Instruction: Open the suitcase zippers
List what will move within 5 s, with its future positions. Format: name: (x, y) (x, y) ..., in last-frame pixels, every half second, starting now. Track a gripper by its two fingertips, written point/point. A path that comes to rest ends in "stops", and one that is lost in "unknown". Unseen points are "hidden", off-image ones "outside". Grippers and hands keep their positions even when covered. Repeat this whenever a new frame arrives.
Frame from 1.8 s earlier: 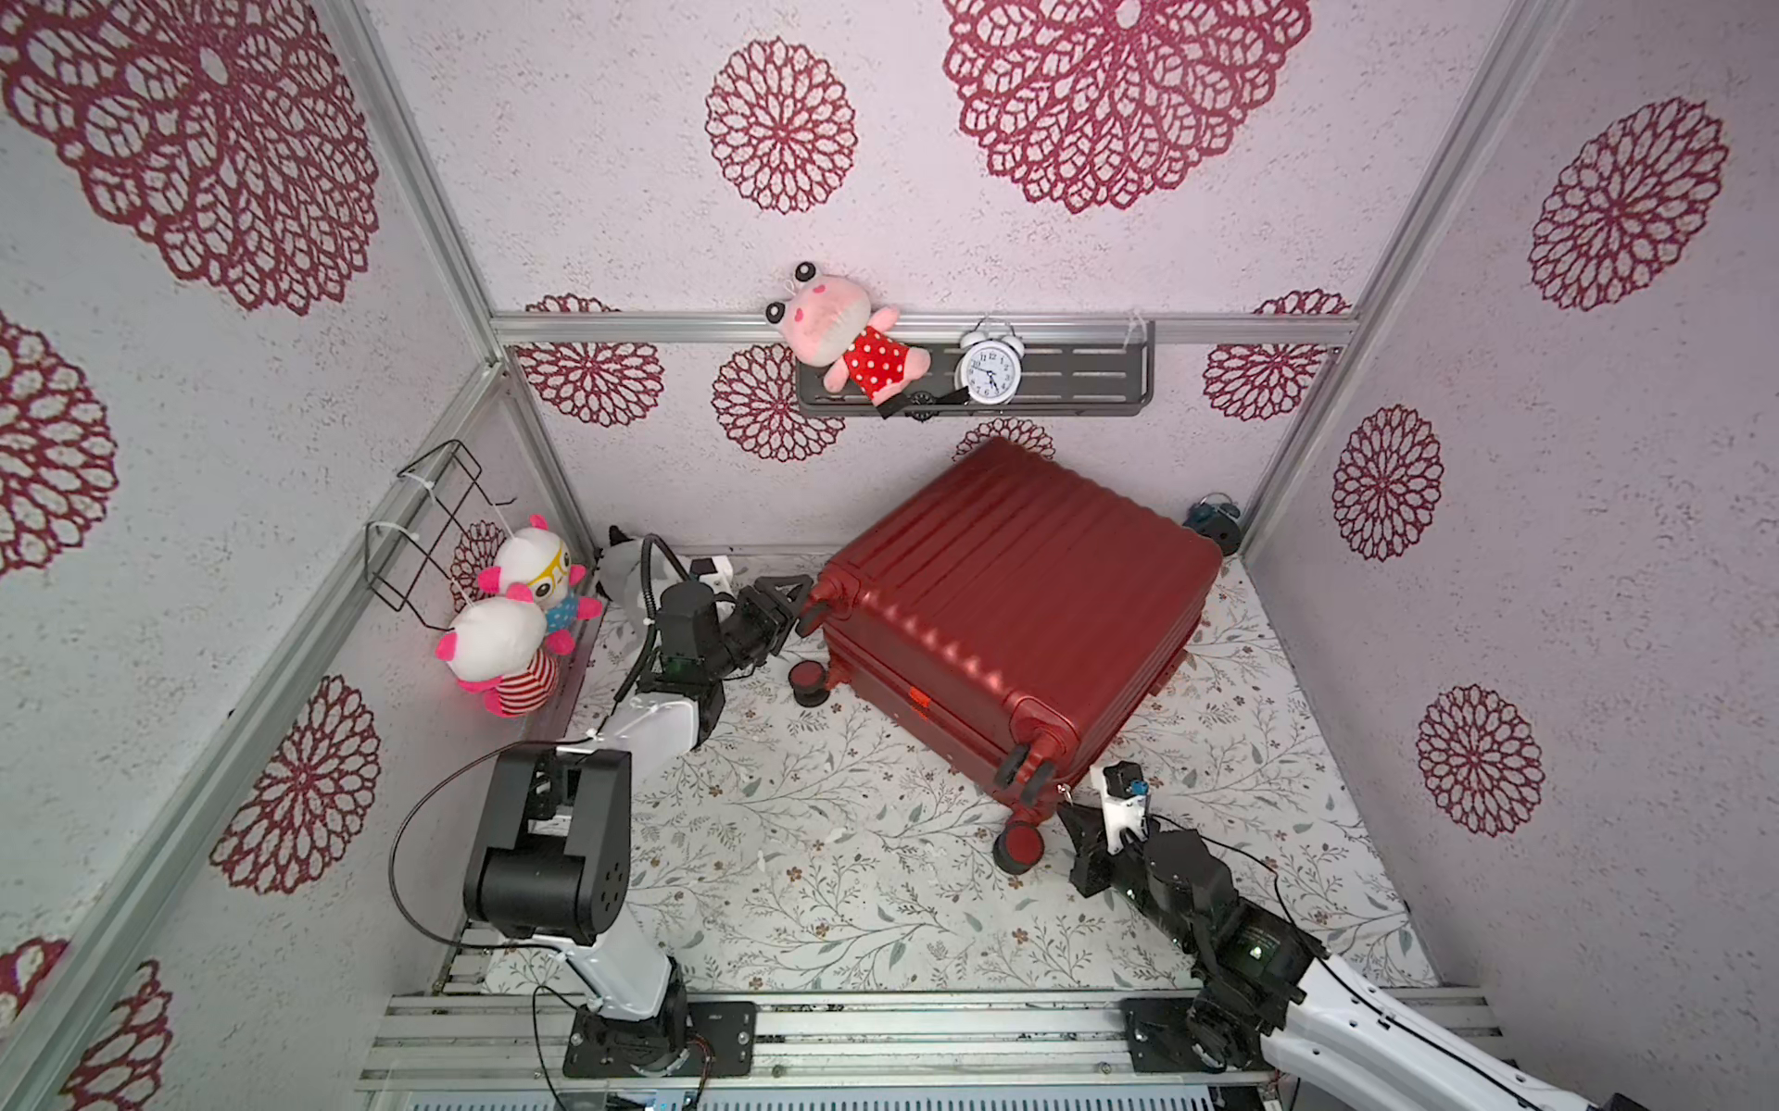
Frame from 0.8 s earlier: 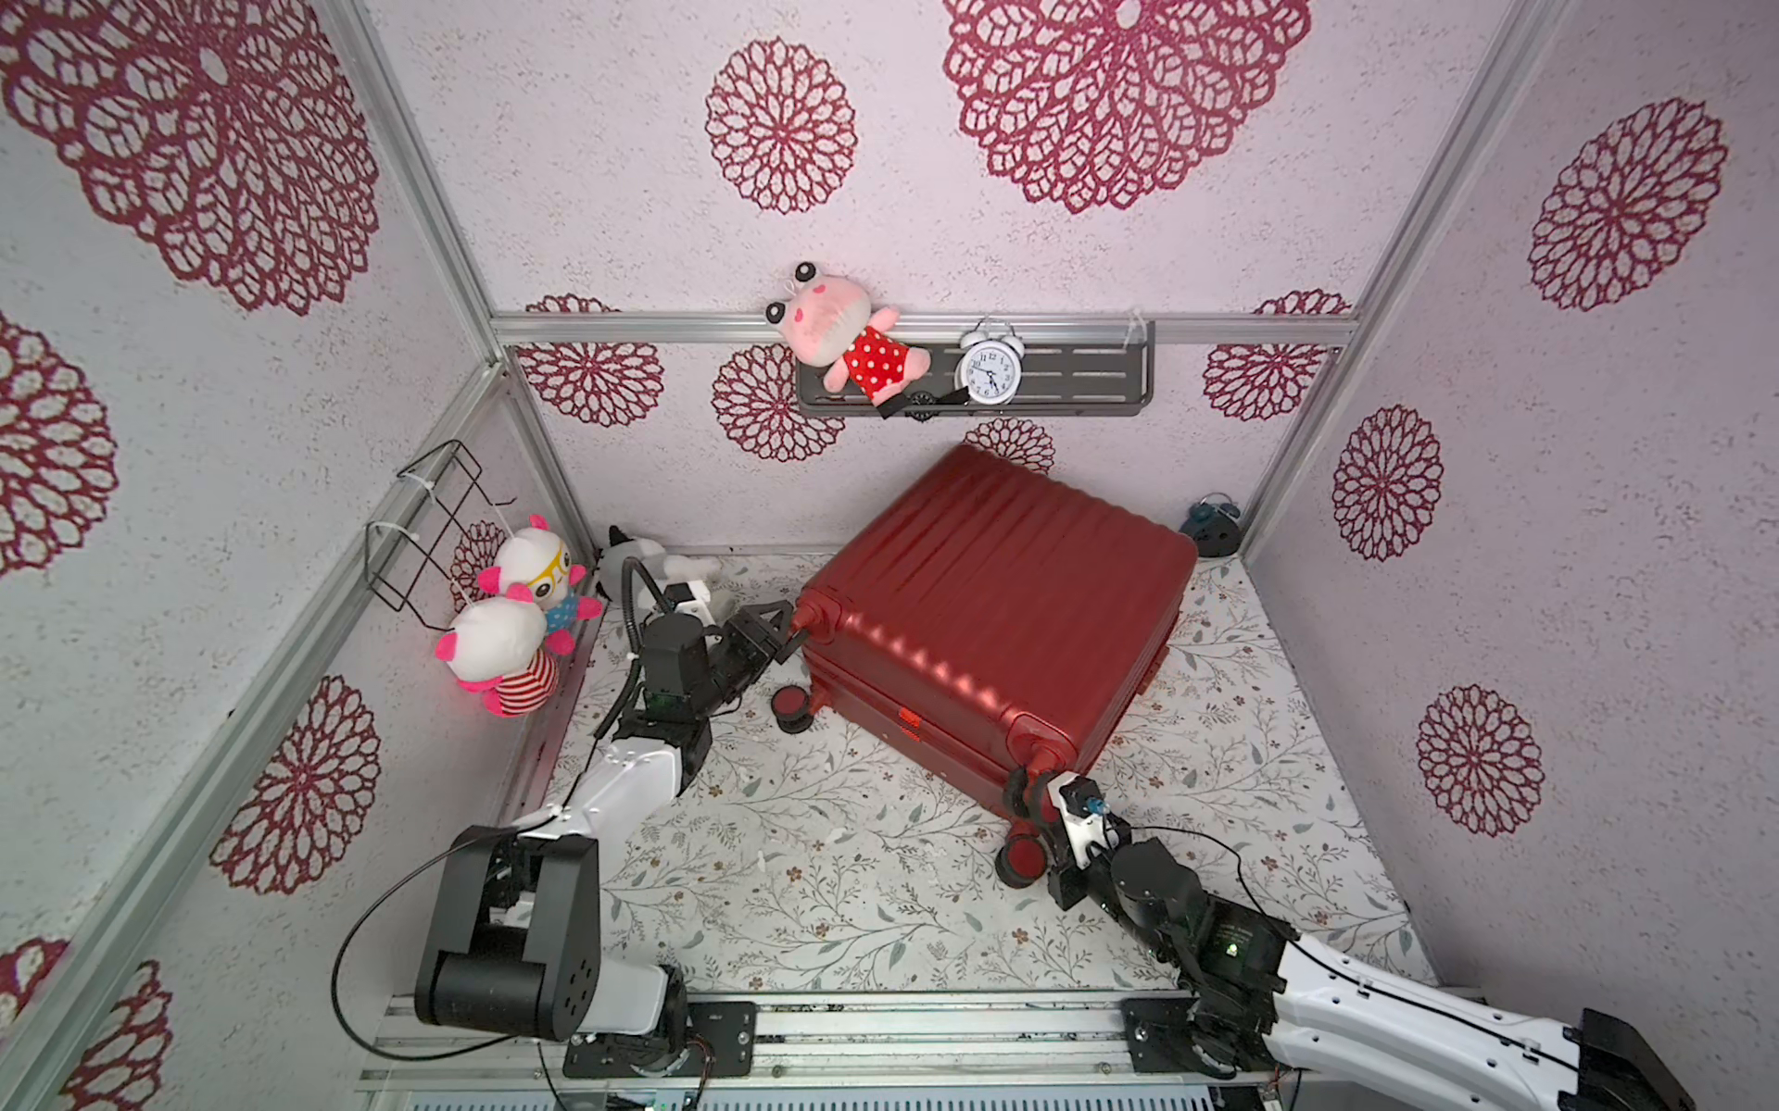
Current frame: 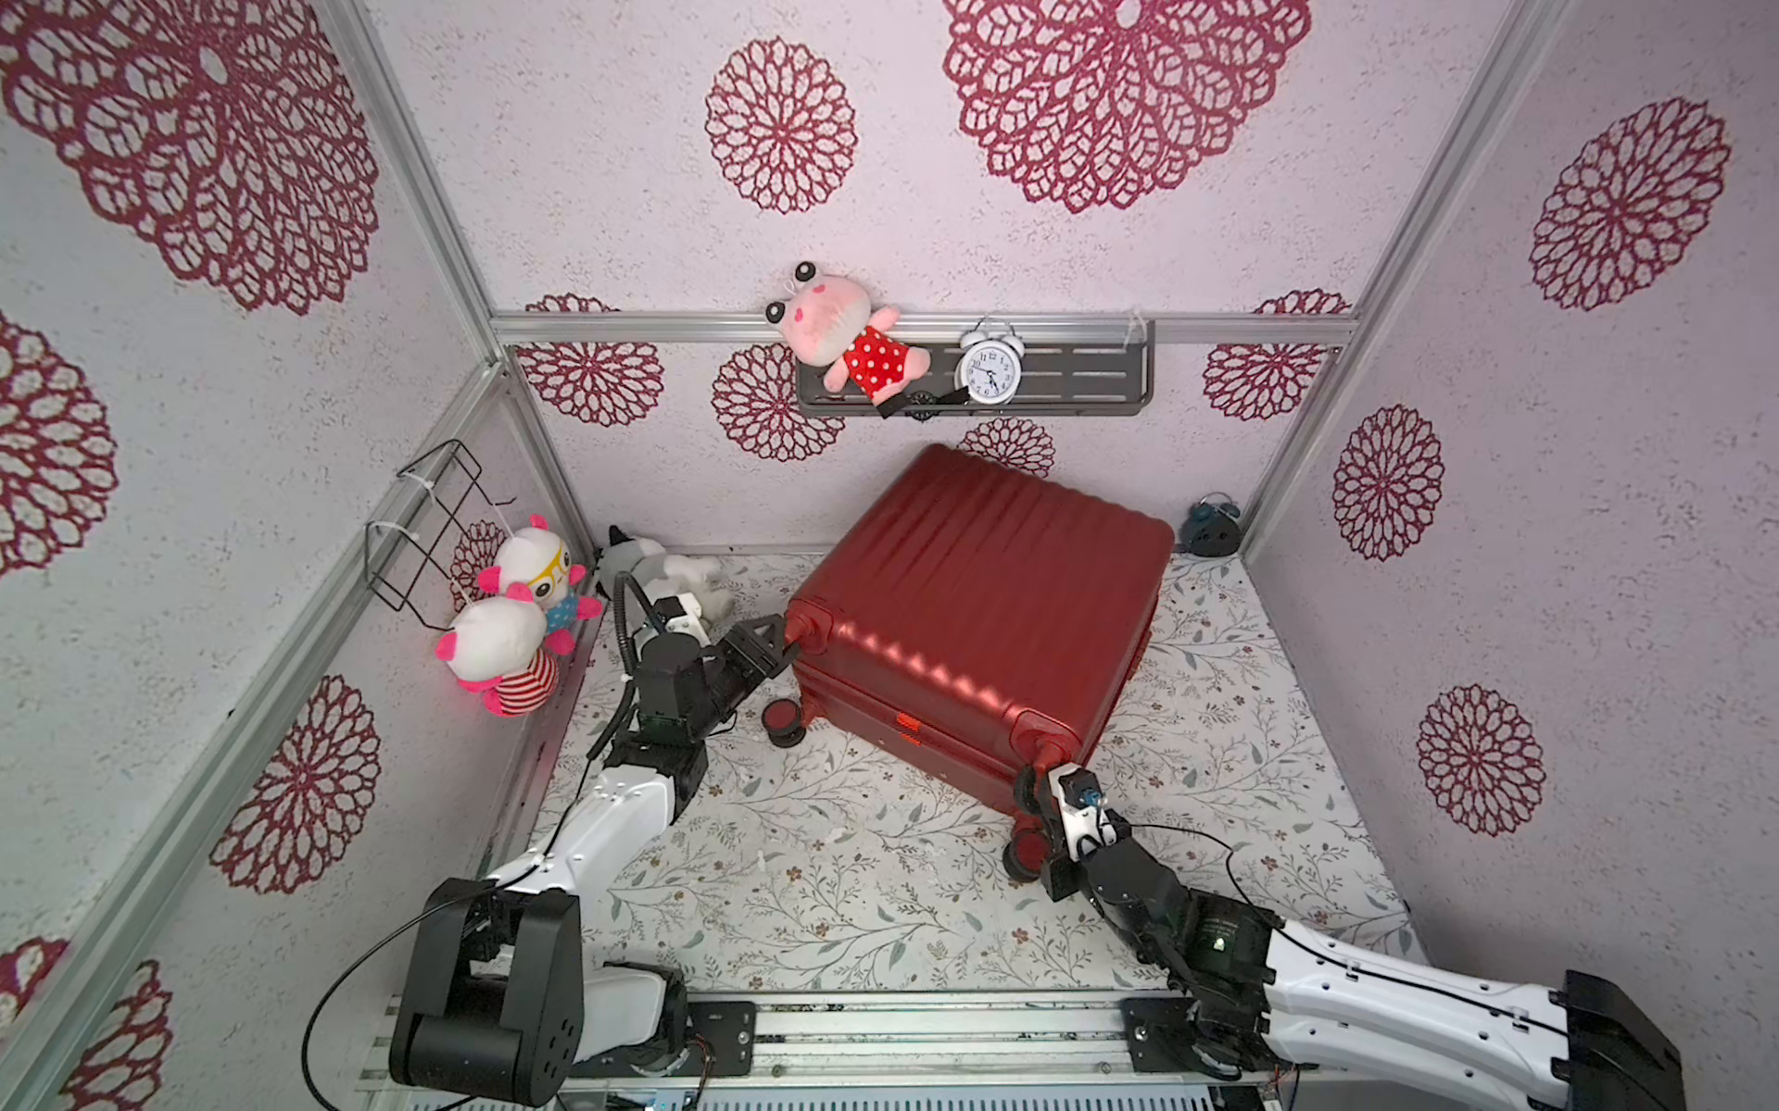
red hard-shell suitcase: (978, 619) (990, 628) (985, 618) (981, 608) (991, 631) (992, 636) (993, 636) (994, 636) (998, 635) stops
robot's left gripper: (766, 644)/(785, 622) (769, 642)/(788, 620) (767, 643)/(787, 621) (796, 670)/(821, 651) (811, 756)/(860, 743) (768, 740)/(826, 722) (789, 715)/(842, 693) (822, 713)/(870, 693) (869, 748)/(919, 732) (870, 743)/(924, 733) (787, 775)/(816, 759)
robot's right gripper: (1035, 811)/(1038, 809) (1022, 833)/(1024, 831) (1022, 823)/(1024, 821) (1079, 779)/(1081, 778) (1060, 787)/(1063, 785) (1054, 789)/(1056, 788) (1058, 772)/(1060, 772) (1033, 784)/(1036, 783) (968, 788)/(970, 787) (1000, 790)/(1003, 788) (994, 797)/(997, 795)

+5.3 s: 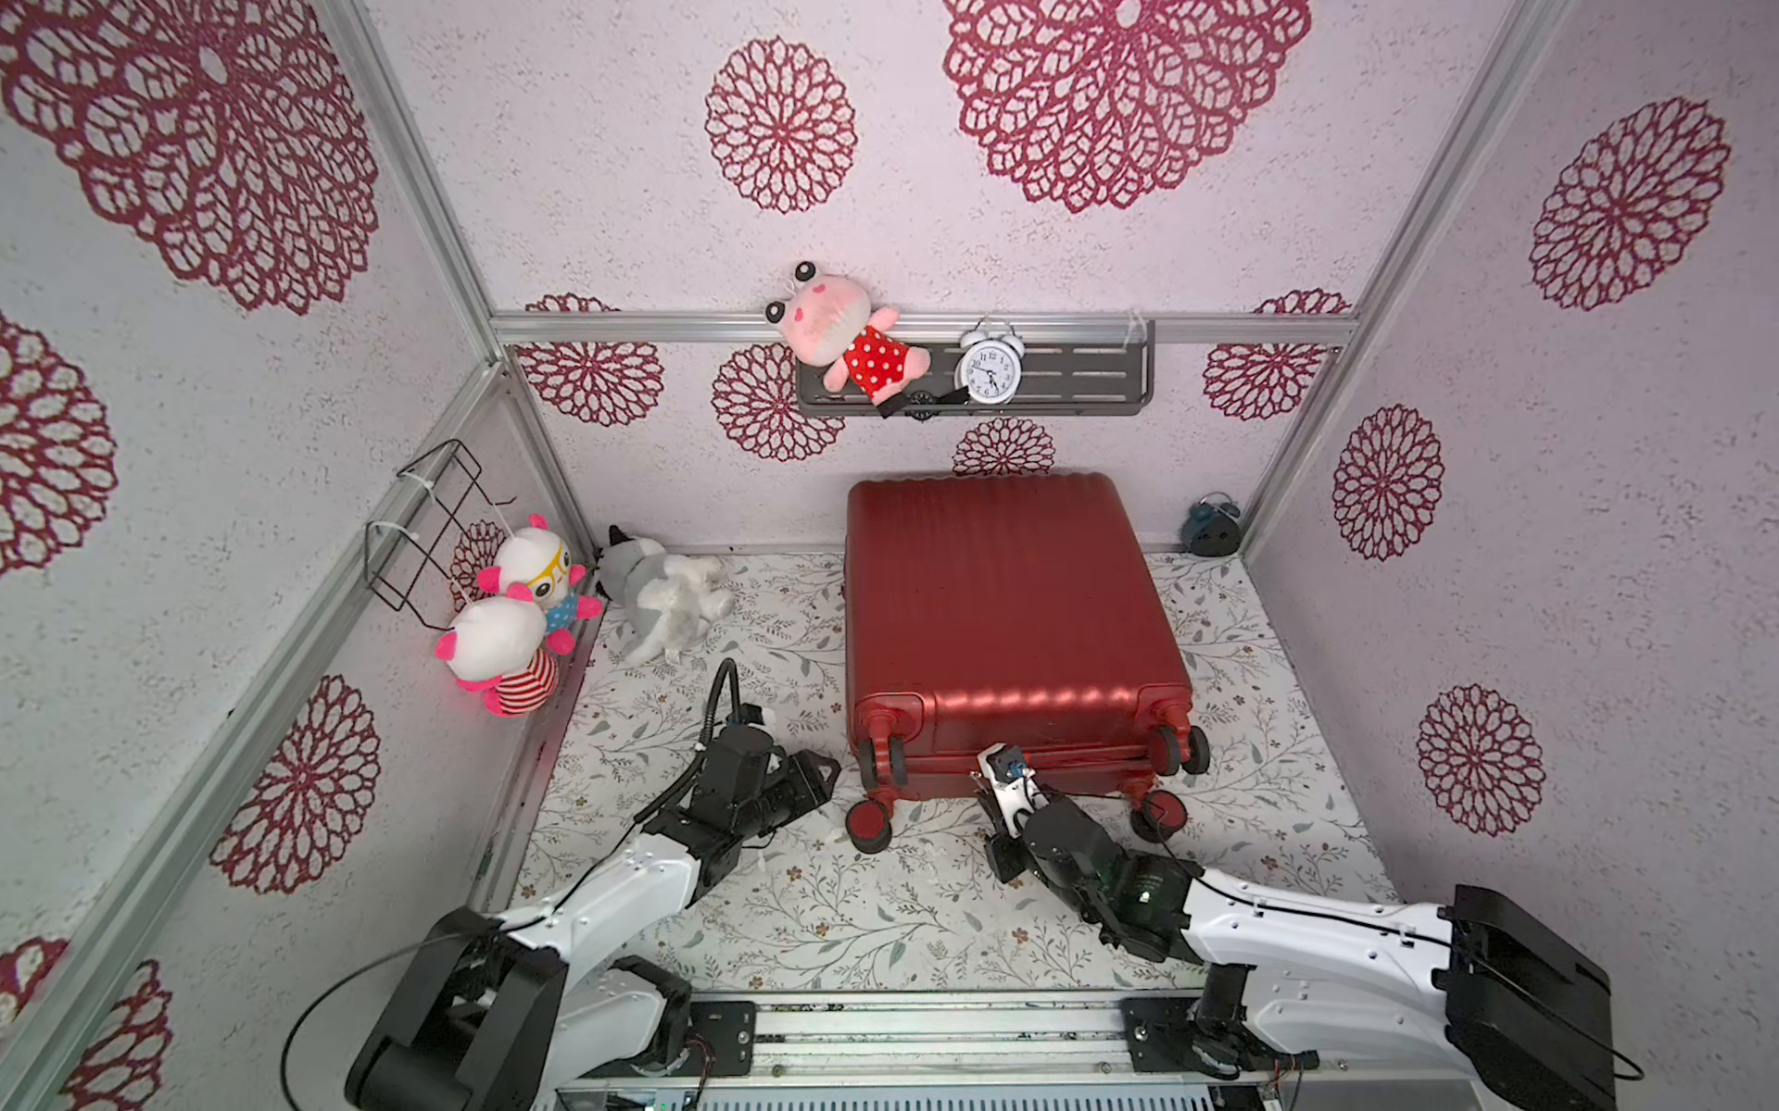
red hard-shell suitcase: (1009, 639) (1009, 639) (1061, 636) (1088, 644) (1102, 649) (1102, 650) (1089, 650) (1047, 640) (1020, 647) stops
robot's left gripper: (814, 781)/(837, 767) (839, 750)/(860, 738) (891, 746)/(912, 737) (909, 740)/(930, 732) (914, 750)/(935, 742) (918, 752)/(939, 745) (906, 753)/(925, 744) (837, 778)/(859, 769) (751, 739)/(792, 721) (749, 673)/(813, 651) (794, 607)/(856, 588)
robot's right gripper: (979, 797)/(981, 796) (933, 799)/(936, 797) (968, 784)/(970, 783) (968, 789)/(970, 787) (973, 795)/(976, 794) (949, 786)/(951, 784) (921, 765)/(923, 763) (851, 719)/(853, 717) (826, 835)/(854, 798) (886, 859)/(941, 812) (1023, 716)/(1090, 708)

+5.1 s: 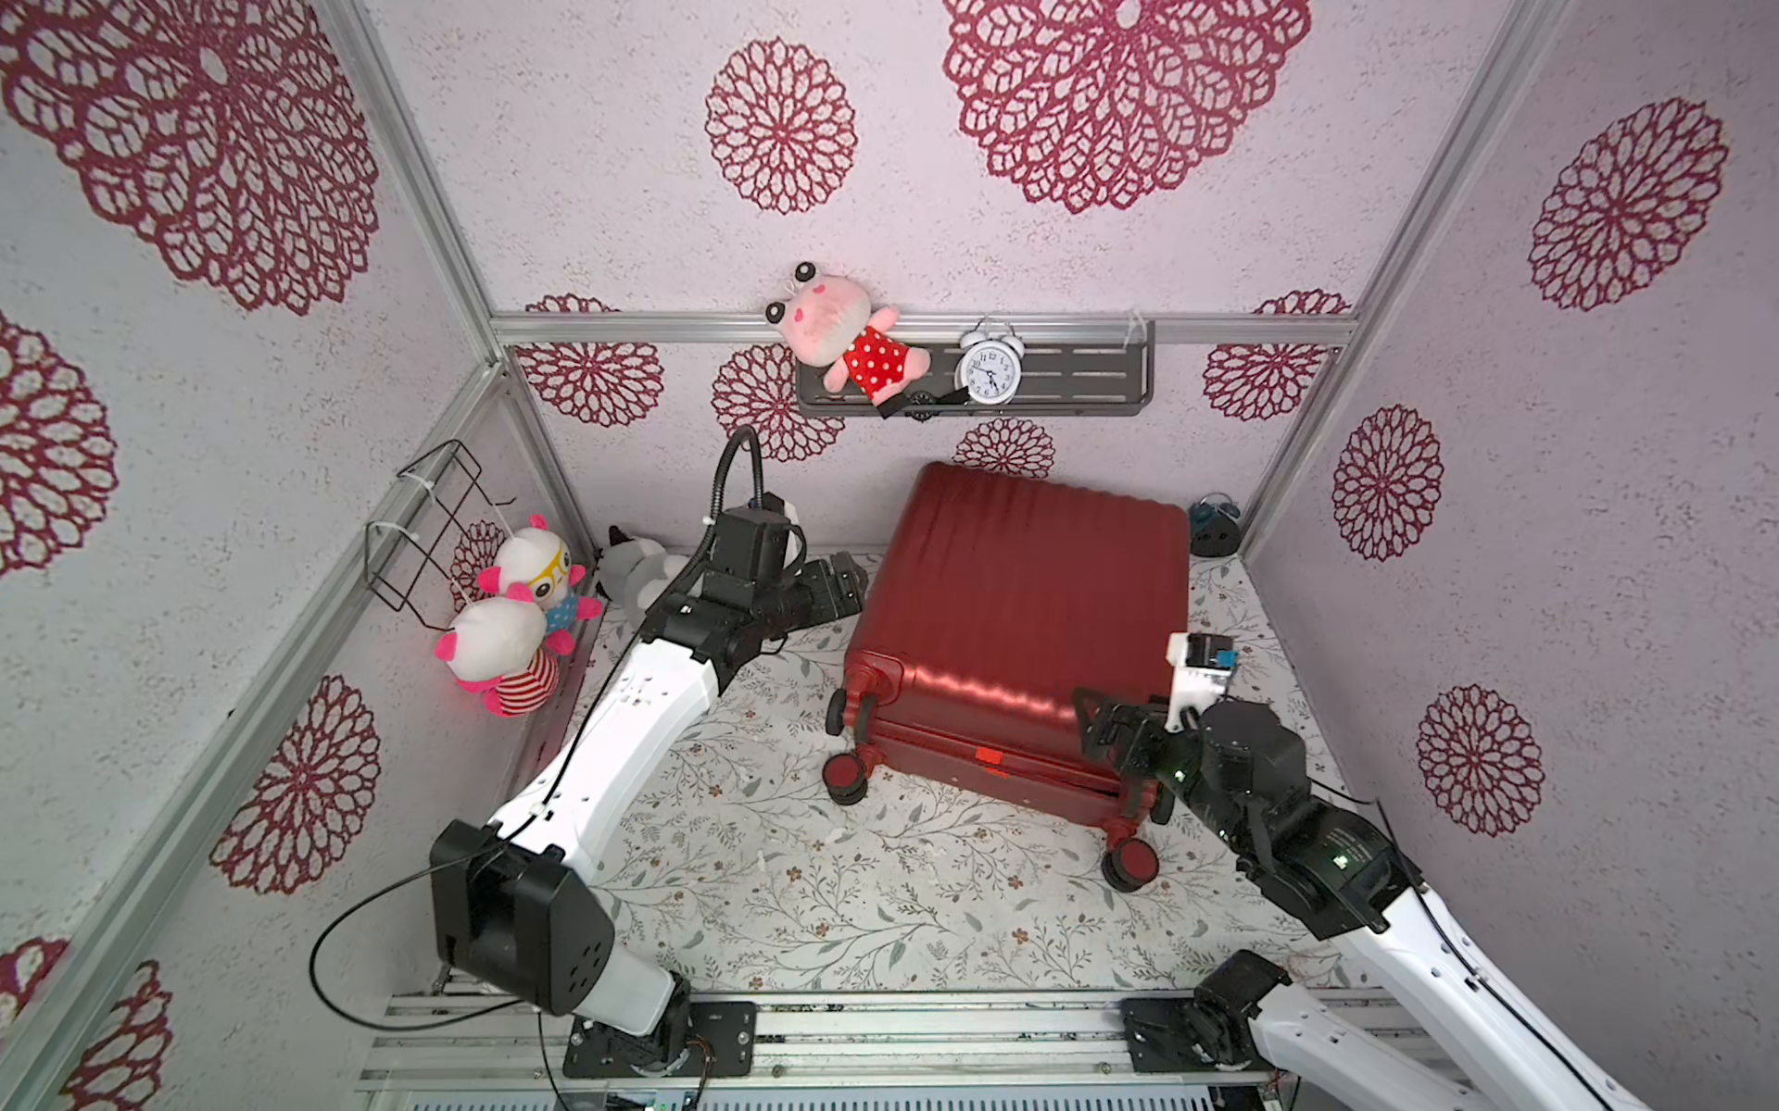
red hard-shell suitcase: (1020, 647) (1020, 647) (1018, 646) (1015, 644) (1009, 642) (1001, 636) (998, 619) (1011, 613) (1028, 616) (1026, 611) (1010, 611)
robot's left gripper: (802, 596)/(863, 577) (848, 592)/(902, 575) (873, 598)/(923, 582) (872, 595)/(920, 579) (862, 587)/(904, 569) (851, 582)/(886, 561) (840, 570)/(870, 549) (841, 575)/(878, 556) (861, 594)/(904, 579) (809, 668)/(865, 657) (734, 679)/(798, 683)
robot's right gripper: (1078, 692)/(1149, 700) (1226, 696)/(1256, 742) (1175, 690)/(1184, 727) (1165, 672)/(1180, 714) (1157, 666)/(1171, 705) (1152, 639)/(1157, 675) (1139, 590)/(1133, 619) (1092, 617)/(1082, 626) (1091, 585)/(1090, 592) (1070, 550)/(1070, 558) (965, 528)/(967, 531)

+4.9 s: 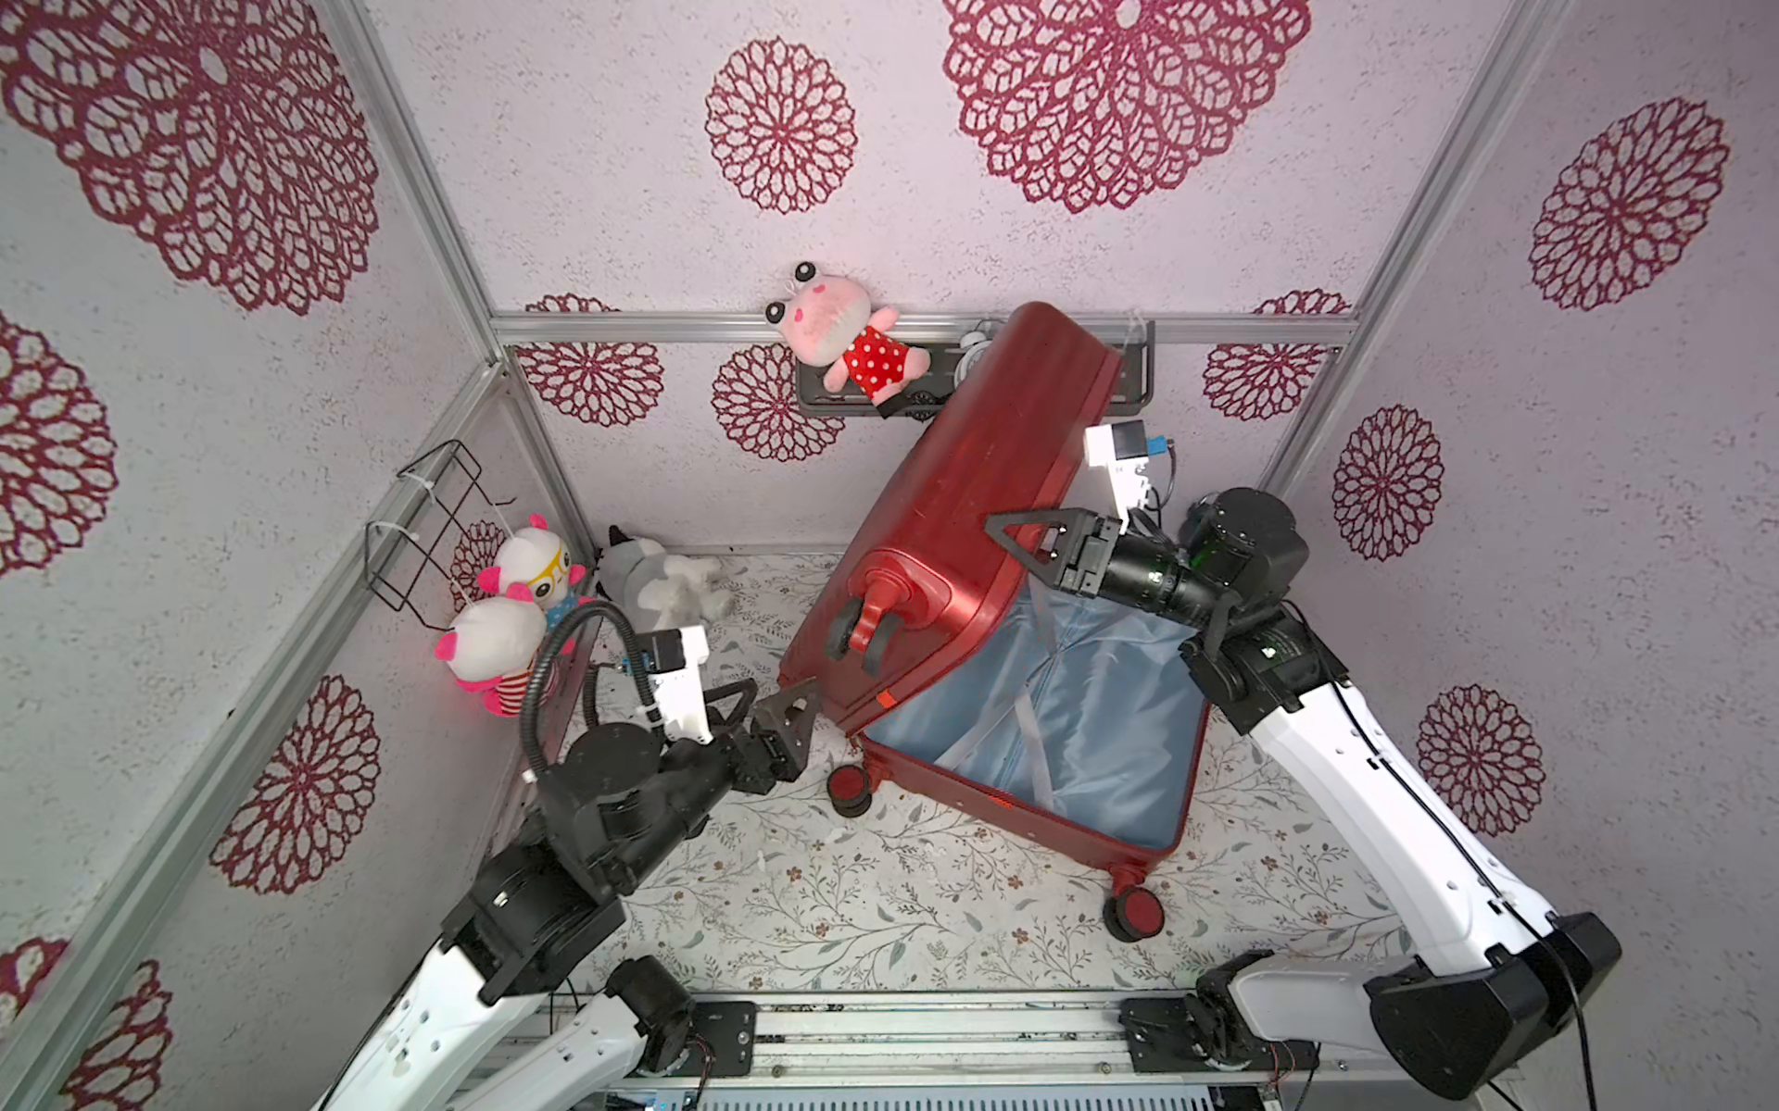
red hard-shell suitcase: (1017, 611) (978, 611) (962, 605) (962, 605) (962, 605) (972, 625) (981, 644) (985, 678) stops
robot's left gripper: (757, 683)/(820, 683) (648, 627)/(725, 635) (674, 537)/(768, 525) (691, 528)/(779, 513) (691, 528)/(779, 513) (690, 524)/(778, 507) (659, 564)/(748, 543) (635, 630)/(724, 612) (718, 681)/(795, 665) (703, 673)/(784, 657) (618, 706)/(704, 682)
robot's right gripper: (984, 530)/(986, 533) (860, 544)/(864, 543) (837, 624)/(854, 606) (930, 726)/(972, 717) (887, 767)/(928, 736) (927, 782)/(930, 777) (998, 829)/(1001, 824) (1014, 831)/(1017, 826) (1014, 823)/(1024, 803) (1010, 787)/(1065, 734) (1103, 725)/(1184, 716)

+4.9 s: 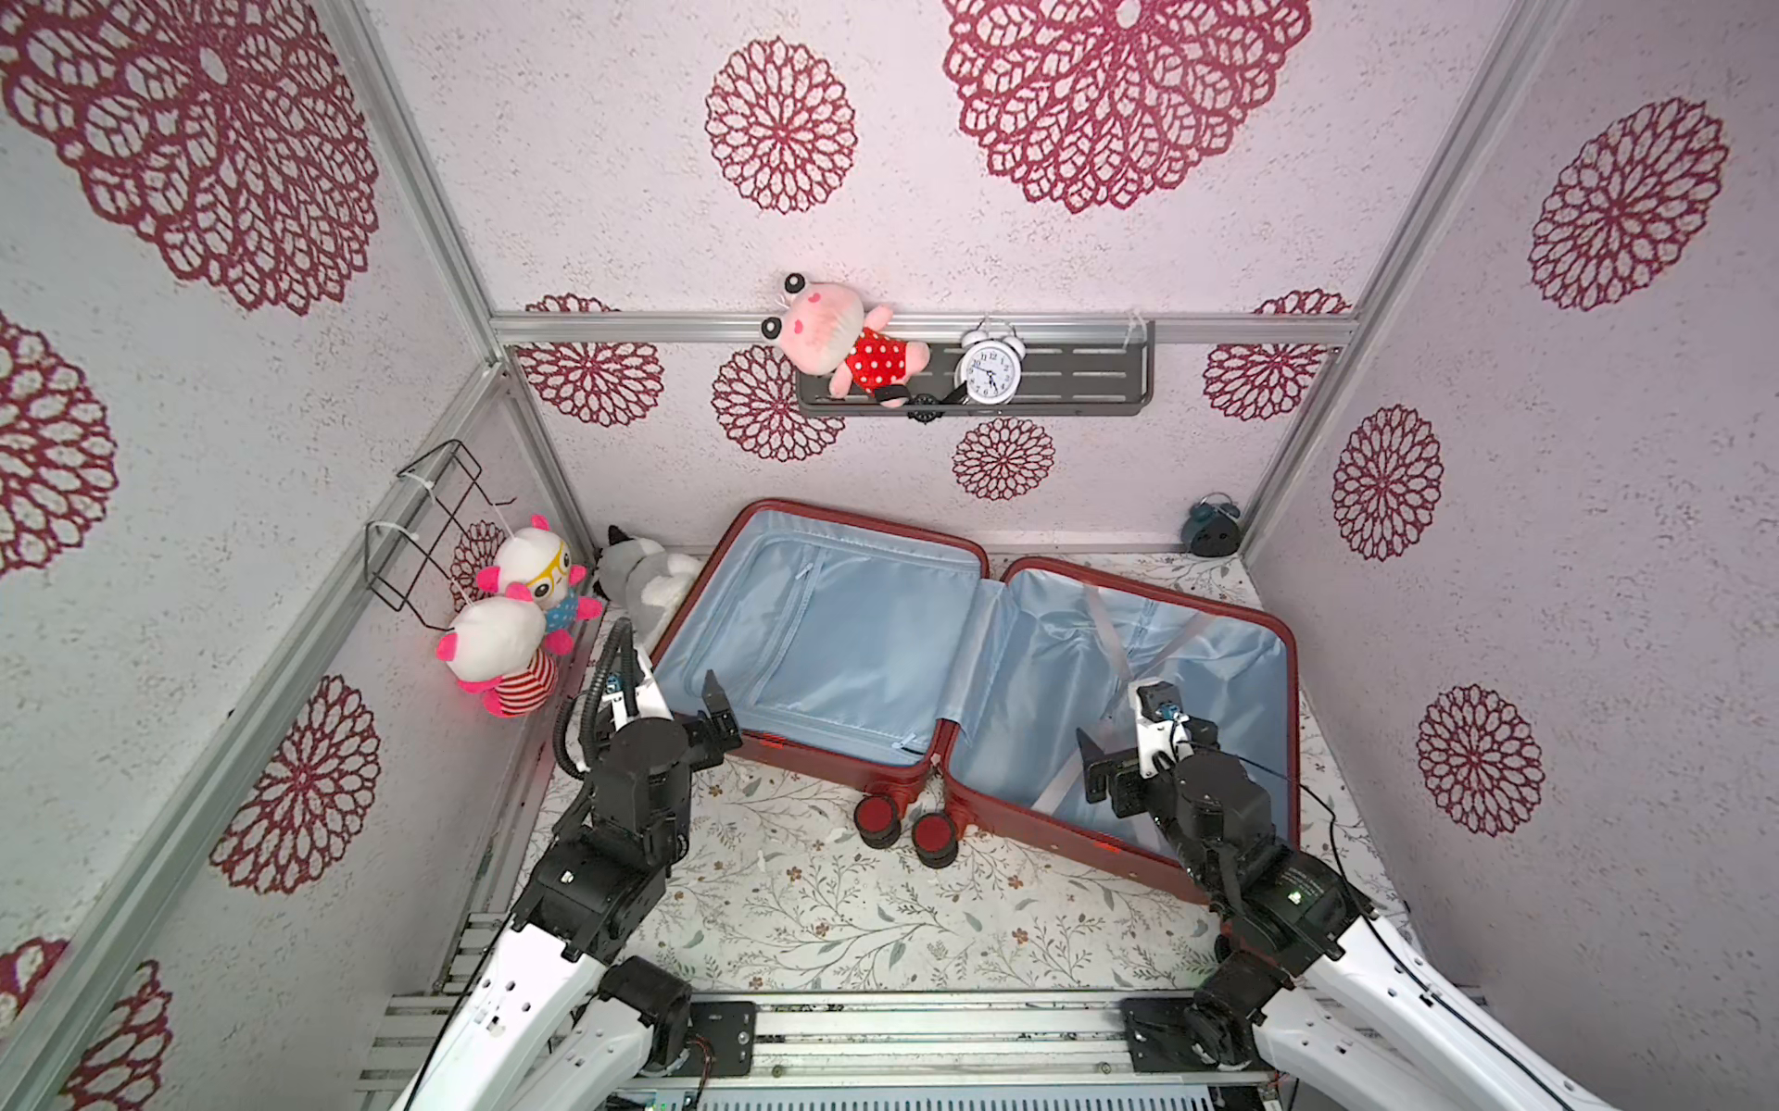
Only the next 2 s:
robot's left gripper: (627, 699)/(712, 676) (606, 740)/(684, 718) (615, 720)/(688, 704) (618, 677)/(688, 665) (618, 674)/(688, 662)
robot's right gripper: (1080, 733)/(1159, 713) (1136, 739)/(1215, 743) (1154, 730)/(1230, 741) (1139, 709)/(1214, 715) (1166, 685)/(1243, 698)

